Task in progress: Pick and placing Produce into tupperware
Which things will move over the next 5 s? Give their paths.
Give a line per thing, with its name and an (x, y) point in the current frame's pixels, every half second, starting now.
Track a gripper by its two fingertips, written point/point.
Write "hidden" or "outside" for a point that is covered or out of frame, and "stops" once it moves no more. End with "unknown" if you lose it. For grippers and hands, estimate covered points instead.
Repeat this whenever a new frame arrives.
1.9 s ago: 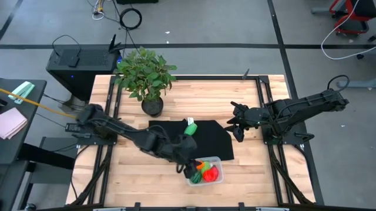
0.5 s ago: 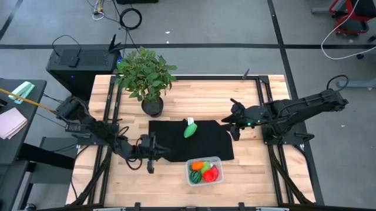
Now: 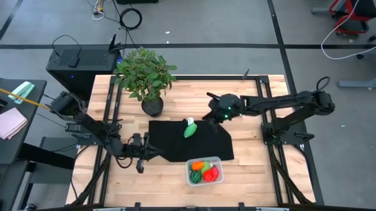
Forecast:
green toy vegetable: (190, 130) (190, 130) (190, 130) (190, 130) (190, 130) (190, 130) (190, 130) (189, 129) (190, 133) (196, 146) (202, 164)
robot's right gripper: (200, 124)/(202, 120) (193, 121)/(194, 115) (194, 123)/(191, 114) (197, 131)/(191, 121) (194, 132)/(188, 122) (194, 137)/(188, 128) (193, 137)/(188, 128) (193, 135)/(189, 128) (193, 134)/(189, 126) (200, 152)/(195, 144) (208, 169)/(203, 161)

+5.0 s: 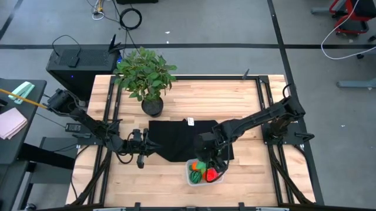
green toy vegetable: (202, 164) (203, 166) (205, 167) (205, 161) (207, 162) (213, 165) stops
robot's left gripper: (163, 147)/(163, 147) (163, 150)/(163, 151) (163, 151)/(163, 151) (163, 151)/(163, 151) (163, 151)/(163, 152) (163, 151)/(163, 152) (163, 151)/(163, 152) (163, 151)/(163, 151) (164, 147)/(164, 148) (167, 137)/(167, 137) (168, 129)/(168, 130)
robot's right gripper: (208, 169)/(203, 161) (206, 171)/(205, 162) (206, 171)/(206, 162) (208, 166)/(207, 156) (210, 170)/(208, 160) (210, 174)/(208, 162) (205, 164)/(205, 155) (213, 131)/(214, 131) (230, 113)/(230, 113) stops

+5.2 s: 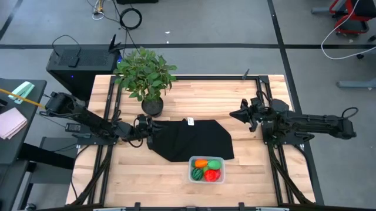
robot's left gripper: (169, 127)/(169, 128) (170, 125)/(170, 125) (171, 121)/(171, 122) (171, 120)/(171, 120) (171, 120)/(171, 120) (172, 121)/(172, 121) (172, 121)/(172, 121) (172, 121)/(172, 121) (172, 121)/(172, 121) (171, 118)/(171, 118) (156, 113)/(156, 113)
robot's right gripper: (230, 113)/(230, 113) (234, 107)/(234, 107) (240, 107)/(240, 107) (240, 110)/(240, 110) (238, 115)/(238, 115) (231, 123)/(231, 123) (231, 126)/(231, 126) (231, 124)/(231, 124) (234, 120)/(234, 119) stops

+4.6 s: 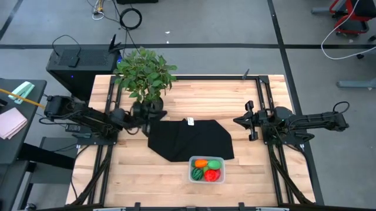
robot's left gripper: (167, 113)/(167, 113) (152, 115)/(152, 115) (144, 120)/(144, 120) (141, 124)/(141, 124) (141, 122)/(141, 122) (143, 115)/(143, 115) (149, 123)/(149, 123) (150, 125)/(149, 126) (150, 125)/(150, 127) (147, 126)/(146, 128) (145, 126)/(144, 127)

